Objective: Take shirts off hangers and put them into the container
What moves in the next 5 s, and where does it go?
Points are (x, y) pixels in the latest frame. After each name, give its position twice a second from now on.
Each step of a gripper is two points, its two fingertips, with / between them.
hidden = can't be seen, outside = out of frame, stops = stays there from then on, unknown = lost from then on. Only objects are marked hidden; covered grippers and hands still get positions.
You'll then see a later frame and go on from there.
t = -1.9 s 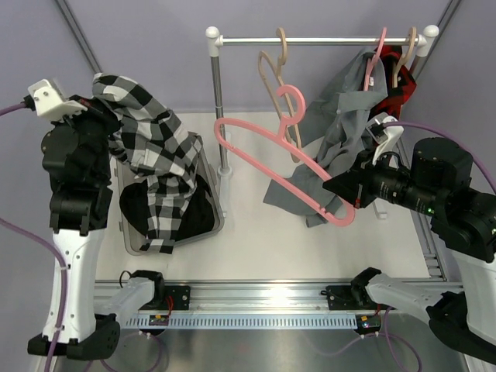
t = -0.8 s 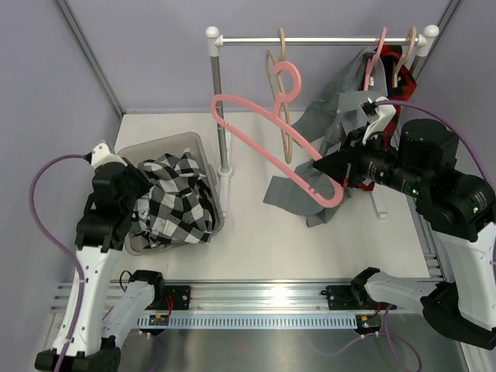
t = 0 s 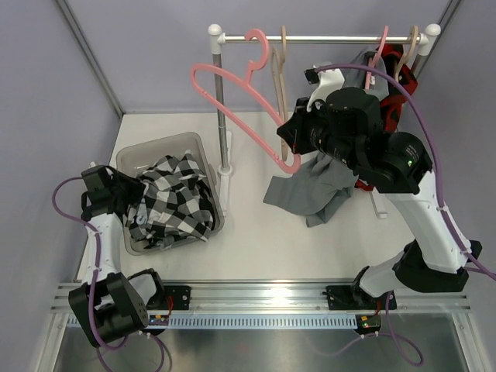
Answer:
grey collared shirt: (329, 147) (329, 147) (329, 147) (329, 147) (329, 147) (329, 147) (329, 147) (329, 147) (327, 146) (336, 155) (347, 175)
pink hanger: (248, 104) (293, 122) (292, 120) (265, 97) (253, 90) stops
pink hanger: (367, 93) (367, 93) (367, 93) (367, 93) (367, 93) (367, 93) (367, 93) (365, 92) (358, 89) (360, 91) (359, 107)
robot's left gripper: (148, 183)/(148, 183) (140, 186)/(140, 186) (134, 185)/(134, 185) (127, 193)/(136, 171) (110, 181)/(127, 160) (151, 156)/(172, 154) (261, 135)/(289, 149) (273, 138)/(304, 154) (270, 140)/(300, 160) (277, 138)/(307, 159) (295, 115)/(324, 142)
robot's right gripper: (283, 128)/(283, 128) (327, 152)/(328, 152) (322, 149)/(323, 149) (286, 120)/(286, 120) (265, 114)/(265, 114) (256, 120)/(287, 117) (337, 118)/(360, 119) (337, 132)/(359, 133) (358, 127)/(359, 127) (376, 124)/(378, 124) (377, 149)/(379, 149)

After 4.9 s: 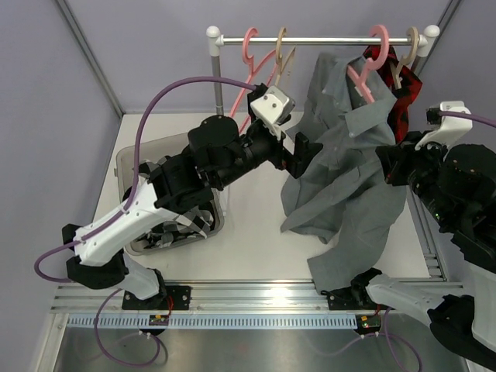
grey collared shirt: (348, 172) (337, 195) (328, 214) (328, 214) (325, 208) (320, 201) (314, 196) (275, 192) (295, 204) (271, 197) (264, 200)
pink hanger: (362, 102) (339, 139) (320, 169) (319, 171) (311, 162) (299, 148) (281, 133) (263, 133) (268, 145) (271, 139) (276, 132)
beige hanger: (274, 92) (258, 92) (245, 91) (252, 89) (254, 87) (254, 86) (253, 87) (255, 87) (257, 90) stops
robot's left gripper: (291, 117)/(321, 144) (315, 114)/(343, 143) (309, 113)/(338, 140) (320, 128)/(327, 135) (305, 113)/(314, 120) (290, 102)/(300, 108) (274, 93)/(285, 98) (259, 99)/(267, 102) (266, 109)/(273, 112) (275, 111)/(281, 113) (281, 102)/(286, 103)
robot's right gripper: (380, 146)/(381, 146) (354, 184)/(355, 184) (359, 201)/(360, 201) (360, 204)/(361, 204) (359, 219)/(380, 203) (395, 206)/(395, 206) (371, 211)/(371, 211) (345, 204)/(345, 204) (385, 219)/(385, 219) (306, 203)/(306, 203) (268, 216)/(268, 216)

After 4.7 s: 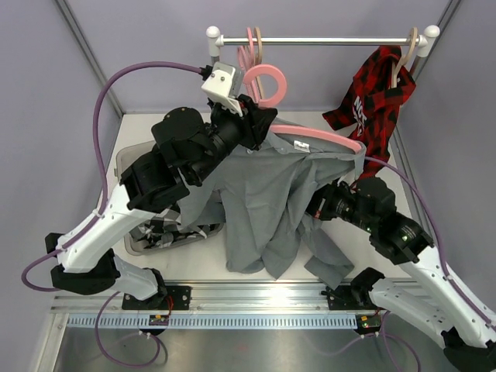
grey collared shirt: (271, 196) (257, 205) (253, 210) (248, 218) (250, 212) (259, 209) (250, 204) (189, 180) (128, 157) (156, 141) (141, 131)
pink hanger: (268, 134) (284, 131) (268, 139) (265, 169) (279, 180) (303, 193) (334, 199) (351, 181) (367, 164) (341, 167) (317, 128)
robot's left gripper: (270, 107)/(276, 109) (283, 102)/(288, 103) (271, 114)/(276, 117) (271, 143)/(276, 147) (269, 144)/(285, 163) (160, 151)/(193, 170) (223, 187)/(246, 211) (203, 155)/(203, 155) (53, 93)/(53, 93) (100, 36)/(100, 36) outside
robot's right gripper: (294, 200)/(294, 200) (276, 214)/(278, 214) (364, 214)/(385, 215) (317, 183)/(338, 170) (309, 199)/(310, 199) (344, 217)/(344, 216) (368, 235)/(368, 235) (382, 232)/(382, 232) (399, 198)/(399, 198) (360, 190)/(360, 190) (329, 151)/(330, 151)

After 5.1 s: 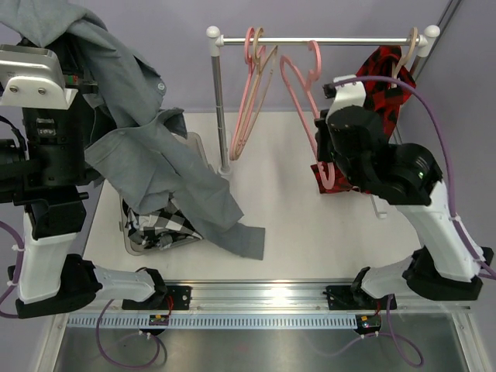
grey collared shirt: (136, 128) (138, 133) (137, 136) (146, 144) (135, 144) (152, 173) (162, 199) (164, 200) (170, 190) (169, 186) (166, 191)
pink hanger: (310, 115) (316, 89) (305, 93) (311, 93) (308, 93) stops
robot's left gripper: outside (69, 18)/(69, 18) (66, 22)/(66, 22) (83, 32)/(83, 32) (64, 39)/(64, 39) (110, 95)/(110, 95) (122, 130)/(122, 130) (142, 120)/(142, 120) (161, 162)/(161, 162) (147, 172)/(155, 165) (127, 187)/(144, 168)
robot's right gripper: (320, 134)/(321, 134) (320, 106)/(321, 106) (287, 137)/(323, 130) (244, 228)/(266, 207) (209, 220)/(210, 218) (157, 174)/(157, 174) (162, 175)/(162, 175) (163, 168)/(163, 168) (155, 135)/(155, 135) (157, 136)/(157, 136) (161, 168)/(161, 168)

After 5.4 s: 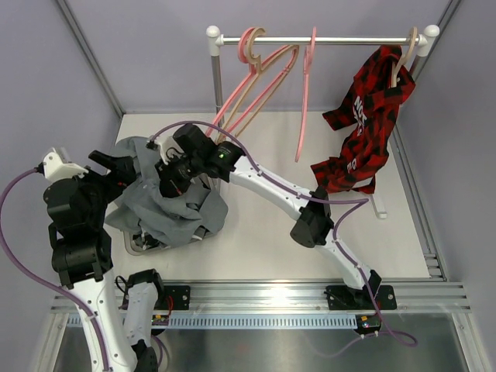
red and black checked shirt: (367, 123) (367, 123) (367, 123) (367, 123) (367, 123) (364, 124) (350, 135) (332, 179) (327, 187) (320, 192) (319, 189)
pink hanger: (305, 94) (304, 93) (304, 93) (303, 92) (302, 93) (301, 92) (301, 93) (280, 95) (269, 90) (259, 86) (255, 84)
beige hanger: (393, 92) (393, 92) (393, 92) (393, 92) (392, 92) (386, 89) (358, 93) (324, 137) (321, 147) (316, 154) (306, 140)
robot's left gripper: (107, 174)/(129, 156) (118, 175)/(140, 161) (111, 175)/(133, 161) (153, 131)/(173, 130) (168, 128)/(188, 131) (166, 131)/(187, 137) (214, 125)/(231, 141) (284, 110)/(305, 128) (311, 114)/(327, 127) (321, 122)/(322, 123) (310, 104)/(312, 105)
robot's right gripper: (160, 199)/(161, 198) (168, 207)/(185, 192) (170, 192)/(192, 168) (323, 124)/(363, 121) (360, 127)/(399, 131) (384, 115)/(385, 115) (373, 110)/(373, 110) (351, 162)/(352, 162) (354, 182)/(354, 181) (344, 182)/(360, 177) (353, 207)/(354, 207)

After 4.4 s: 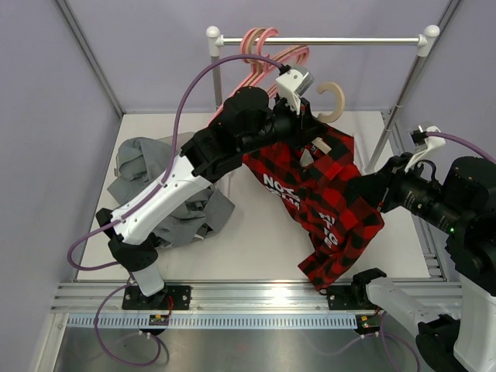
red and black checked shirt: (322, 194) (318, 189) (327, 194) (323, 196) (297, 191) (279, 195) (277, 210) stops
pink hanger: (246, 86) (242, 84) (242, 84) (241, 84) (240, 85) (239, 86) (236, 86) (234, 88) (235, 90) stops
pink hanger: (260, 86) (255, 84) (253, 84) (251, 84) (248, 85) (246, 86) (243, 86) (241, 88) (242, 90) stops
beige hanger: (253, 86) (249, 84) (248, 84) (246, 84) (245, 85) (243, 86) (240, 86) (238, 88) (239, 90) stops
beige hanger: (319, 157) (306, 141) (301, 130) (298, 124) (298, 124) (296, 127) (299, 145) (315, 171) (339, 170) (346, 120) (324, 93)
robot's left gripper: (323, 123)/(324, 124) (310, 103)/(312, 104) (301, 87)/(305, 88) (289, 78)/(293, 79) (292, 92)/(295, 93) (295, 85)/(297, 86) (302, 117)/(305, 120) (322, 139)/(325, 141) (304, 146)/(326, 167) (278, 194)/(301, 214) (252, 177)/(276, 189)
robot's right gripper: (349, 179)/(353, 178) (351, 206)/(354, 205) (401, 216)/(402, 216) (357, 220)/(357, 220) (318, 202)/(318, 202) (306, 215)/(308, 215) (385, 173)/(413, 167) (328, 185)/(349, 179) (348, 186)/(349, 186) (361, 140)/(362, 140) (329, 105)/(330, 105)

